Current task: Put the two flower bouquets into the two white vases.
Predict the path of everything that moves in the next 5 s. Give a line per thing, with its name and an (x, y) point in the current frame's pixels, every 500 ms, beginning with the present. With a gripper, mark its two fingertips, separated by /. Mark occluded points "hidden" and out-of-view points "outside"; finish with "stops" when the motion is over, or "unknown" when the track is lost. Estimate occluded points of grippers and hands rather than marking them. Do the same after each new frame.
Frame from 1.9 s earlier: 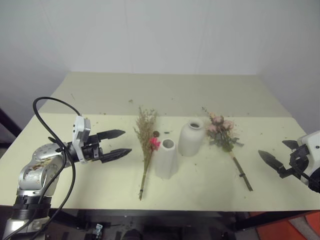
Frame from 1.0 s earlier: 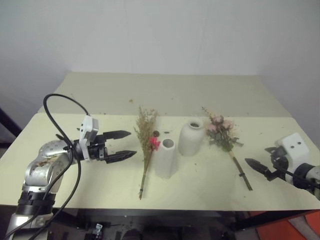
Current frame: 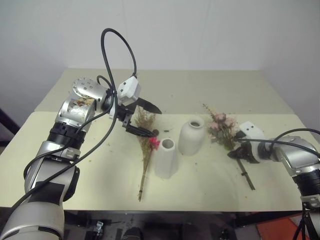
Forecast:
pale pink rose bouquet: (226, 137) (243, 99) (264, 41) (235, 17) (220, 29) (203, 49) (203, 56) (196, 63) (195, 70) (198, 78) (198, 78)
left gripper: (162, 113)/(156, 135) (161, 114)/(154, 137) (159, 116)/(154, 138) (155, 118)/(154, 140) (150, 120)/(150, 142) (148, 122)/(150, 144) (149, 119)/(150, 142) (149, 116)/(150, 138) (145, 114)/(147, 131) (134, 125)/(130, 128) (134, 142)/(130, 144)
right gripper: (227, 155)/(233, 142) (237, 128)/(241, 121) (243, 76)/(247, 75) (214, 62)/(219, 63) (199, 70)/(205, 71) (189, 89)/(194, 89) (189, 95)/(194, 96) (187, 110)/(202, 106) (192, 126)/(210, 116) (205, 131)/(224, 117) (205, 131)/(223, 113)

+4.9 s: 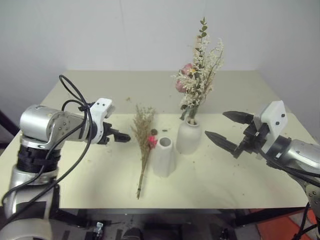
dried grass bouquet with magenta flower: (145, 141) (145, 141) (146, 141) (147, 140) (147, 140) (147, 140) (151, 140) (139, 106) (116, 49) (123, 32) (141, 41)
left gripper: (130, 138)/(127, 140) (146, 158)/(142, 161) (145, 158)/(135, 160) (145, 158)/(132, 159) (148, 159)/(134, 159) (151, 162)/(143, 163) (150, 166)/(147, 167) (146, 138)/(143, 140) (140, 89)/(138, 92) (148, 78)/(147, 81) (161, 92)/(159, 95)
right gripper: (205, 131)/(222, 113) (208, 131)/(226, 113) (205, 148)/(221, 129) (200, 158)/(215, 139) (195, 159)/(210, 140) (194, 155)/(210, 138) (194, 153)/(210, 137) (194, 153)/(210, 137) (195, 155)/(211, 137) (202, 158)/(218, 139) (209, 164)/(225, 143)

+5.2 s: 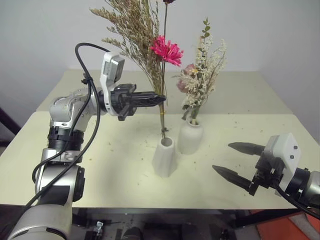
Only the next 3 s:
dried grass bouquet with magenta flower: (147, 44) (154, 55) (158, 68) (160, 78) (156, 103) (155, 109) (155, 109)
left gripper: (166, 97)/(165, 100) (170, 110)/(168, 112) (172, 125)/(170, 127) (172, 136)/(170, 138) (156, 130)/(160, 148) (134, 120)/(138, 140) (122, 115)/(125, 134)
right gripper: (212, 166)/(228, 145) (211, 164)/(227, 145) (210, 164)/(227, 145) (210, 164)/(227, 145) (210, 163)/(227, 144) (216, 159)/(233, 140) (222, 155)/(239, 136)

